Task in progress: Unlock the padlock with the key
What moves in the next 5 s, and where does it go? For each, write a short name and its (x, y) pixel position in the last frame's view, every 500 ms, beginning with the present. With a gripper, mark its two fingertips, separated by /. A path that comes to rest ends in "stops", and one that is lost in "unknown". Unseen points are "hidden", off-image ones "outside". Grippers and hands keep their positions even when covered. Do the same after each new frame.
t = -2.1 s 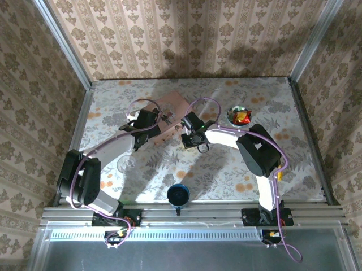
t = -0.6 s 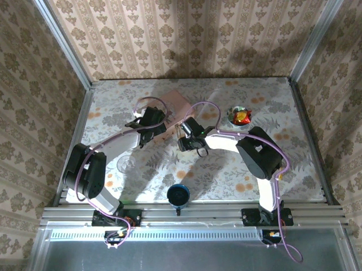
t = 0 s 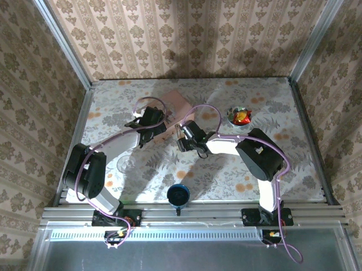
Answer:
brass padlock: (180, 137) (180, 137) (181, 137) (183, 138) (185, 137) (187, 136) (188, 136) (189, 132) (189, 126) (188, 122) (190, 117)
robot's left gripper: (140, 133)/(159, 125) (140, 133)/(158, 125) (141, 133)/(159, 125) (142, 134)/(160, 127) (147, 136)/(165, 128) (154, 137)/(170, 130) (157, 138)/(171, 130) stops
robot's right gripper: (182, 143)/(192, 139) (181, 140)/(189, 136) (183, 139)/(186, 137) (185, 139)/(188, 138) (185, 139)/(189, 138) (188, 138)/(191, 138) (187, 136)/(191, 137) (188, 135)/(192, 136) (186, 127)/(190, 128) (185, 123)/(189, 124) (187, 119)/(190, 120)

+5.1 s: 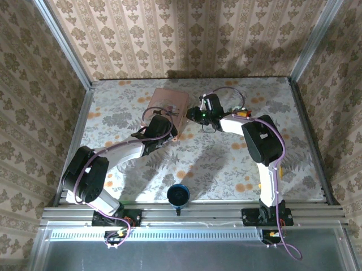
pink box: (166, 113) (166, 113) (166, 114) (162, 116) (161, 117) (161, 117) (162, 117) (162, 117) (162, 117) (167, 117) (173, 117)
brass padlock: (191, 115) (194, 111) (200, 116) (210, 128) (222, 144) (224, 151) stops
robot's left gripper: (160, 137)/(172, 130) (160, 137)/(172, 130) (156, 139)/(167, 132) (148, 142)/(159, 134) (138, 147)/(151, 137) (135, 145)/(151, 133) (136, 143)/(151, 131) (135, 140)/(150, 128) (136, 136)/(150, 125) (136, 135)/(149, 124) (142, 129)/(151, 122)
robot's right gripper: (188, 114)/(191, 116) (191, 110)/(194, 112) (197, 116)/(200, 117) (208, 128)/(212, 129) (223, 147)/(227, 146) (228, 155)/(233, 153) (220, 155)/(226, 153) (213, 146)/(225, 143) (193, 104)/(204, 103) (179, 97)/(188, 96) (184, 105)/(188, 104)

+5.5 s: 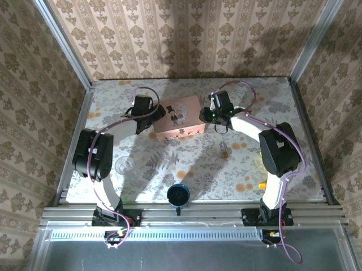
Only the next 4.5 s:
robot's left gripper: (153, 117)/(162, 111) (160, 115)/(169, 109) (136, 109)/(151, 100) (96, 134)/(115, 124) (93, 141)/(113, 134) (100, 137)/(120, 133) (104, 132)/(123, 130) (108, 128)/(127, 128) (110, 128)/(129, 128) (111, 128)/(130, 128)
robot's right gripper: (201, 116)/(205, 117) (203, 121)/(211, 122) (217, 115)/(234, 117) (241, 124)/(264, 125) (245, 123)/(266, 124) (245, 126)/(266, 127) (241, 127)/(261, 126) (241, 125)/(260, 124) stops

